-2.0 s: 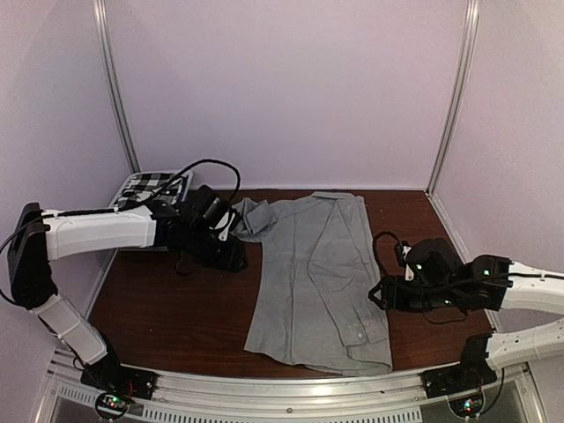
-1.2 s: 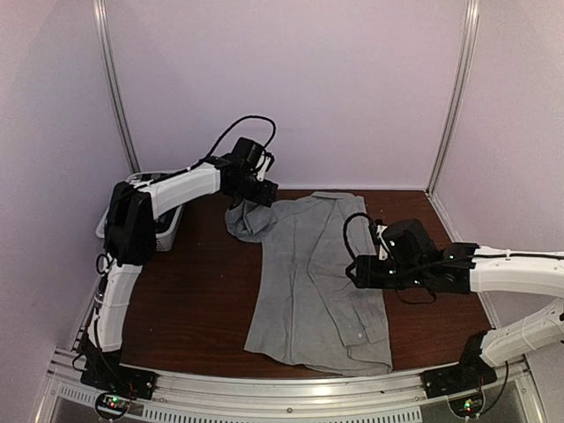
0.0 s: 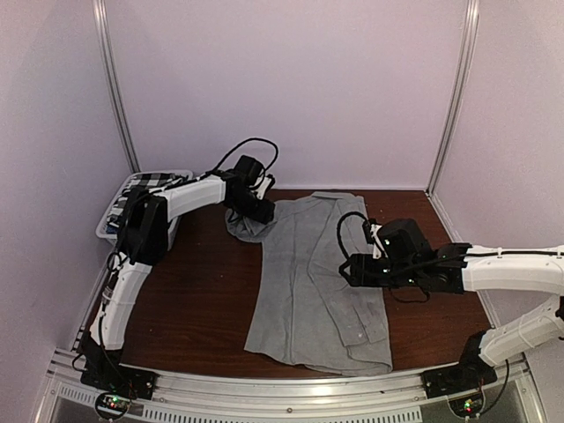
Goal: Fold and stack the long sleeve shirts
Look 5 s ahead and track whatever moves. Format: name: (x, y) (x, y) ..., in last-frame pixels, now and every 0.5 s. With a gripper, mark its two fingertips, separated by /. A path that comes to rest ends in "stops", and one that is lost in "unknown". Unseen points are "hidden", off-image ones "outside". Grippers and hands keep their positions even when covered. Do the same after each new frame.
robot's left gripper: (256, 213)/(273, 219) (267, 216)/(268, 216) (286, 220)/(286, 220) (326, 258)/(333, 260) (308, 258)/(325, 262) (279, 273)/(296, 274) (285, 280)/(302, 280) (298, 273)/(299, 273) (298, 260)/(298, 260) (289, 266)/(302, 264) (286, 277)/(305, 277)
robot's right gripper: (340, 270)/(360, 271) (340, 269)/(359, 271) (346, 262)/(366, 265) (357, 261)/(375, 265) (348, 269)/(367, 272) (340, 281)/(359, 278) (336, 282)/(356, 278) (336, 283)/(356, 278) (326, 285)/(350, 274) (322, 276)/(348, 264) (336, 258)/(363, 253)

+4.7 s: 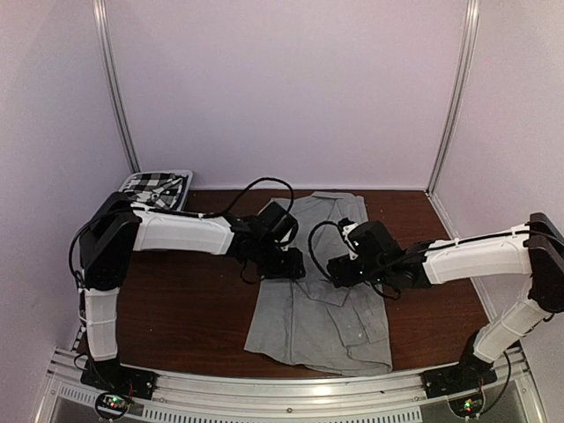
robot's left gripper: (289, 274)/(304, 274) (288, 276)/(307, 277) (294, 276)/(300, 276) (292, 258)/(292, 258) (289, 257)/(289, 257) (289, 257)/(289, 257) (286, 251)/(287, 251) (275, 225)/(285, 224) (246, 222)/(264, 221) (220, 306)/(237, 308) (230, 331)/(245, 334)
robot's right gripper: (328, 269)/(355, 260) (337, 256)/(364, 251) (338, 261)/(364, 256) (325, 272)/(352, 259) (294, 307)/(323, 283) (301, 299)/(331, 281) (315, 285)/(316, 284) (299, 237)/(299, 237) (329, 170)/(329, 170) (357, 206)/(357, 206) (369, 246)/(369, 246)

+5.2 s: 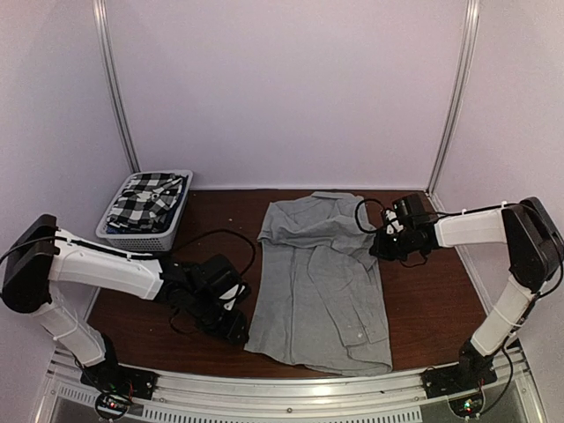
grey long sleeve shirt: (319, 286) (319, 286) (319, 286) (309, 285) (300, 283) (311, 279) (317, 279) (320, 278) (323, 275) (322, 280) (318, 291)
robot's left gripper: (234, 336)/(248, 340) (243, 337)/(255, 341) (250, 341)/(250, 341) (215, 325)/(215, 325) (213, 313)/(213, 313) (245, 311)/(245, 311) (263, 333)/(263, 333) (269, 336)/(269, 336) (274, 337)/(277, 339) (279, 319)/(291, 331) (286, 264)/(299, 268)
robot's right gripper: (370, 251)/(371, 251) (371, 255)/(371, 256) (369, 253)/(370, 253) (359, 250)/(359, 250) (343, 192)/(343, 192) (367, 161)/(367, 161) (394, 172)/(394, 173) (406, 161)/(406, 161) (410, 157)/(411, 157) (411, 170)/(412, 171) (388, 221)/(388, 221)

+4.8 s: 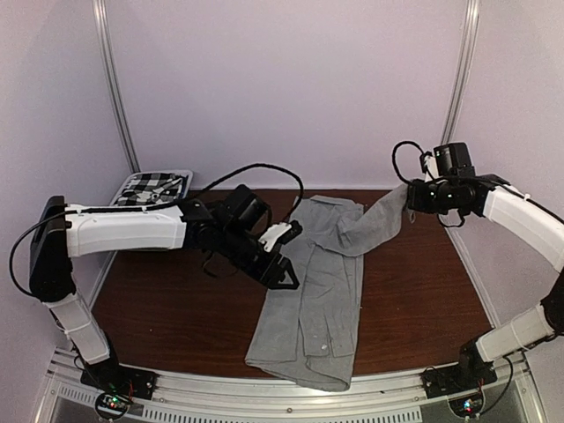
grey long sleeve shirt: (321, 289) (315, 294) stops
robot's left gripper: (284, 280)/(297, 287) (279, 262)/(293, 265) (268, 269)/(281, 271) (269, 269)/(283, 271) (263, 276)/(279, 279) (292, 228)/(309, 232) (313, 213)/(327, 219) (317, 223)/(327, 228) (323, 222)/(325, 223) (320, 218)/(330, 223) (321, 227)/(327, 230)
robot's right gripper: (408, 200)/(408, 200) (350, 240)/(350, 240) (308, 270)/(308, 270) (297, 292)/(304, 289) (307, 265)/(328, 259) (350, 237)/(365, 241) (347, 250)/(359, 256) (344, 258)/(355, 264) (341, 255)/(352, 261) (343, 253)/(350, 257) (345, 255)/(348, 257)

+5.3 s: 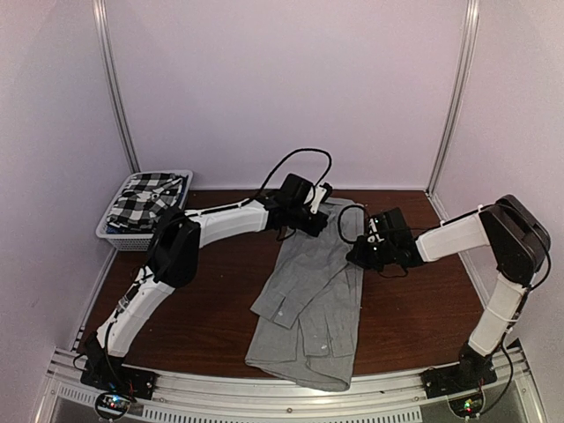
robot's left gripper: (326, 225)/(326, 225) (315, 213)/(315, 213) (307, 211)/(316, 211) (281, 229)/(291, 229) (257, 284)/(267, 286) (269, 293)/(273, 294) (276, 298)/(276, 298) (267, 295)/(274, 297) (265, 297)/(274, 299) (269, 298)/(273, 299) (272, 299)/(272, 299)
robot's right gripper: (347, 257)/(347, 257) (350, 249)/(350, 249) (363, 249)/(363, 249) (364, 241)/(373, 245) (360, 236)/(372, 240) (354, 240)/(366, 243) (354, 245)/(366, 248) (316, 279)/(330, 278) (303, 307)/(315, 307) (297, 311)/(308, 312) (294, 304)/(304, 305)

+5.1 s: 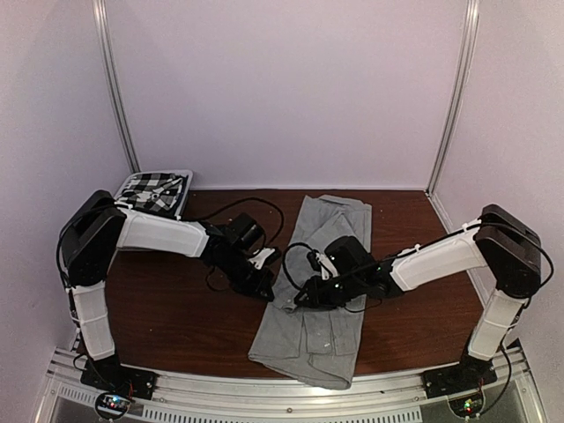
grey long sleeve shirt: (318, 294) (318, 294) (318, 294) (317, 296) (314, 298) (312, 300) (306, 302) (299, 305) (292, 307) stops
robot's left gripper: (272, 299)/(272, 299) (273, 299)/(273, 299) (275, 294)/(275, 294) (266, 292)/(276, 294) (273, 280)/(284, 282) (281, 281)/(281, 281) (252, 301)/(252, 301) (244, 277)/(254, 279) (275, 222)/(284, 223) (284, 216)/(294, 217) (286, 220)/(294, 221)
robot's right gripper: (294, 302)/(303, 303) (302, 307)/(302, 307) (310, 311)/(310, 311) (313, 307)/(325, 307) (336, 238)/(346, 240) (340, 220)/(348, 223) (325, 221)/(334, 222) (298, 225)/(309, 226) (305, 234)/(316, 234) (321, 244)/(333, 245) (322, 248)/(334, 249)

